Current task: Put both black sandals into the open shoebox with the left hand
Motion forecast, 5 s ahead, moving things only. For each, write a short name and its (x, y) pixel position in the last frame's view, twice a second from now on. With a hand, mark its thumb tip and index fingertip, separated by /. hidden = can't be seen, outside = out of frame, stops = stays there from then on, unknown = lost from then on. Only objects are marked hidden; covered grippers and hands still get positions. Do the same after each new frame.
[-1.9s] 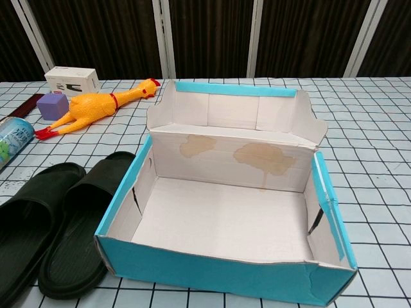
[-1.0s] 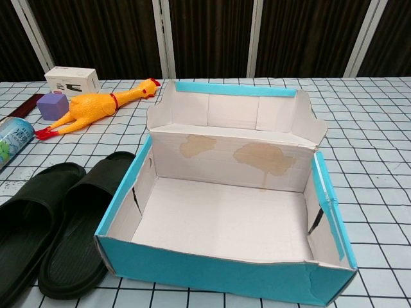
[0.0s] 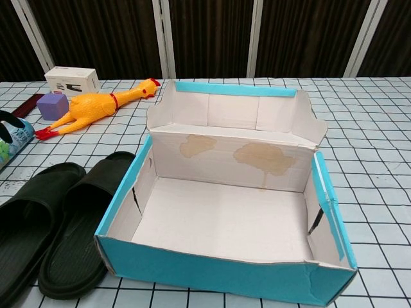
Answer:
black sandal: (27, 228) (27, 228) (26, 230) (25, 228) (22, 207) (3, 144) (10, 29) (127, 24) (186, 106) (247, 144) (241, 157)
left robot hand: (0, 186)/(11, 142) (4, 205)/(41, 163) (16, 215)/(47, 177) (19, 210)/(45, 175) (21, 182)/(40, 151) (0, 128)/(18, 99) outside (168, 12)/(247, 0) (205, 99)/(295, 103) (228, 119)/(305, 127) (225, 128)/(277, 136)

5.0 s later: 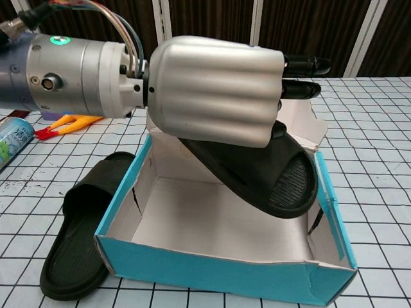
black sandal: (241, 157) (226, 207) stops
left robot hand: (225, 128)/(277, 136) (234, 132)/(297, 139) (234, 135)/(290, 140) (134, 78)/(147, 39) (35, 133)/(66, 82) (46, 173)/(73, 121) (68, 162)/(92, 124) (64, 161)/(93, 125) (72, 174)/(105, 136) (82, 192)/(118, 152) (84, 199)/(117, 160)

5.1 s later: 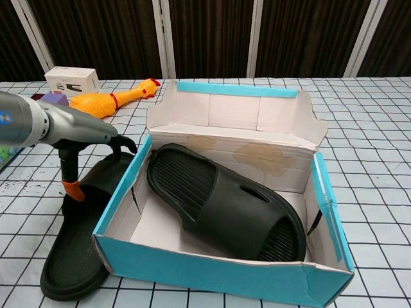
black sandal: (90, 227) (90, 227) (84, 225) (63, 204) (46, 128) (107, 43) (218, 62) (270, 114) (269, 163) (251, 186) (234, 199)
left robot hand: (83, 200)/(116, 161) (80, 198)/(111, 161) (79, 196)/(106, 158) (64, 174)/(90, 136) (43, 98)/(79, 69) (93, 17)/(154, 0) (183, 49)/(286, 29) (231, 117)/(357, 110) (239, 167)/(352, 182) (227, 192)/(325, 220) (212, 204)/(305, 238)

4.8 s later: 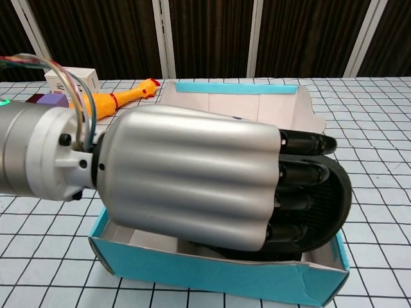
black sandal: (224, 207) (224, 208) (221, 208) (215, 205) (205, 201) (196, 198) (185, 194) (176, 192) (174, 191) (180, 188) (186, 189)
black sandal: (234, 196) (234, 205) (226, 214) (217, 219) (205, 221) (195, 223) (183, 225) (177, 224) (176, 218) (183, 213) (189, 214)
turquoise open shoebox: (225, 197) (225, 197) (223, 197) (216, 195) (205, 193) (196, 191) (184, 189) (174, 188) (170, 188) (176, 187) (184, 188)
left robot hand: (212, 200)/(304, 233) (212, 211)/(306, 247) (206, 219)/(298, 254) (198, 223)/(286, 259) (189, 228)/(274, 268) (183, 230)/(264, 266) (176, 231)/(254, 265) (172, 229)/(249, 259) (184, 217)/(262, 234) (197, 209)/(277, 218) (204, 206)/(284, 217)

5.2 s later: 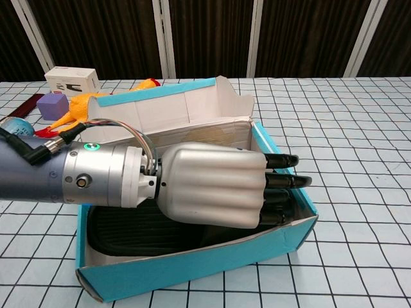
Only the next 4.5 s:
black sandal: (187, 191) (187, 191) (187, 191) (187, 191) (187, 191) (192, 191) (195, 190) stops
black sandal: (191, 215) (191, 213) (191, 212) (191, 212) (191, 212) (197, 212) (201, 212) (203, 210) stops
turquoise open shoebox: (186, 189) (186, 188) (186, 188) (186, 188) (186, 188) (191, 188) (195, 187) stops
left robot hand: (205, 205)/(286, 218) (203, 195)/(288, 212) (187, 175)/(284, 192) (168, 158)/(240, 147) (152, 164)/(177, 134) (158, 181)/(158, 161) (163, 183)/(159, 176) (153, 179)/(162, 158) outside outside

